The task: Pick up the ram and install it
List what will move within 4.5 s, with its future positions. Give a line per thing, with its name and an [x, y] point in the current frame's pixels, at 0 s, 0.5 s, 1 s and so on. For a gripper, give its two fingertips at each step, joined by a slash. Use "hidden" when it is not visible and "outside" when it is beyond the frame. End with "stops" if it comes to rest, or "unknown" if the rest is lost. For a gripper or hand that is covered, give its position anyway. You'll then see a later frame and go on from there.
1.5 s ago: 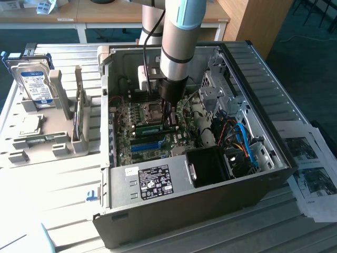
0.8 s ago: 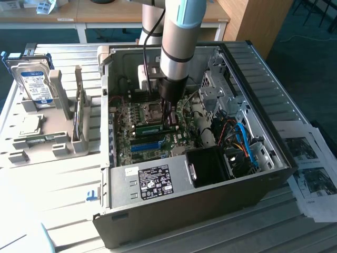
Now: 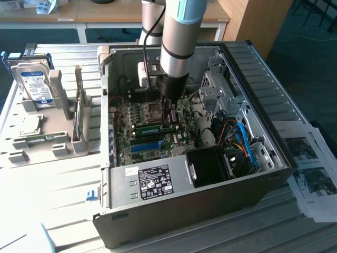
black robot gripper: [166, 128]/[165, 123] [166, 127]/[165, 122] [166, 126]/[166, 121] [166, 125]/[166, 120] [166, 124]/[166, 119] [167, 123]/[166, 118] [167, 122]/[166, 117] [167, 121]/[166, 116] stops

